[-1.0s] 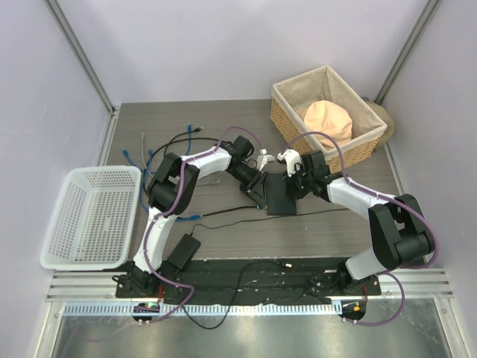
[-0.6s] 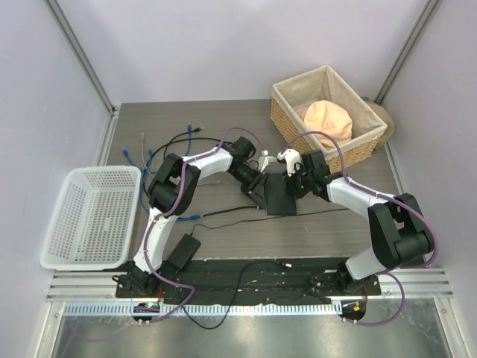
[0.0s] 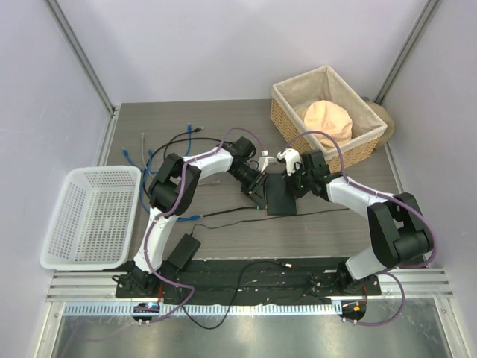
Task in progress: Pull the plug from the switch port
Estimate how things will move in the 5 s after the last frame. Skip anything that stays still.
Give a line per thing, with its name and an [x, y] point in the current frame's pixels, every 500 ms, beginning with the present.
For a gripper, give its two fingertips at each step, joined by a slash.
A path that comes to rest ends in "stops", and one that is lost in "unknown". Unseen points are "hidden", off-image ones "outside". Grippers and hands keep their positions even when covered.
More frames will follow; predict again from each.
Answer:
black ethernet cable: [191, 181] [191, 181] [191, 181] [191, 181] [185, 181] [186, 173] stops
robot's left gripper: [264, 206]/[265, 207] [264, 206]/[265, 207] [262, 206]/[264, 206] [262, 205]/[264, 206] [239, 187]/[241, 188] [209, 132]/[217, 139] [232, 199]/[236, 211] [245, 213]/[246, 216] [241, 203]/[242, 207] [248, 214]/[249, 225] [244, 221]/[244, 221]
robot's right gripper: [288, 191]/[288, 191] [287, 190]/[287, 190] [287, 190]/[287, 190] [287, 190]/[287, 190] [287, 190]/[287, 190] [287, 190]/[287, 190] [287, 190]/[287, 190] [289, 190]/[289, 190] [289, 190]/[289, 190] [296, 186]/[296, 186] [302, 196]/[302, 196]

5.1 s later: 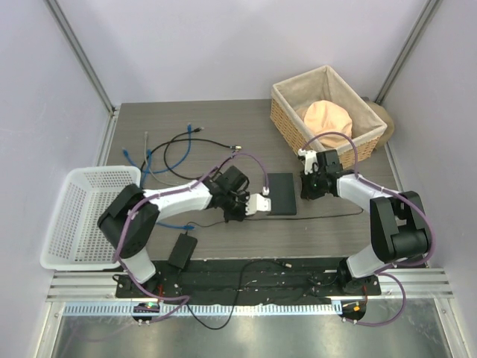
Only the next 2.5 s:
black power adapter with cord: [183, 251] [209, 108] [193, 120] [189, 128] [190, 144] [192, 144]
blue ethernet cable: [152, 197] [159, 190] stops
robot's left gripper: [242, 219]/[242, 219] [186, 69]/[186, 69] [195, 107]/[195, 107] [187, 98]/[187, 98] [181, 108]/[203, 118] [186, 116]/[210, 126]
robot's right gripper: [303, 196]/[303, 196] [306, 190]/[306, 190] [307, 189]/[307, 189] [307, 190]/[307, 190] [305, 189]/[308, 188] [292, 155]/[309, 151]

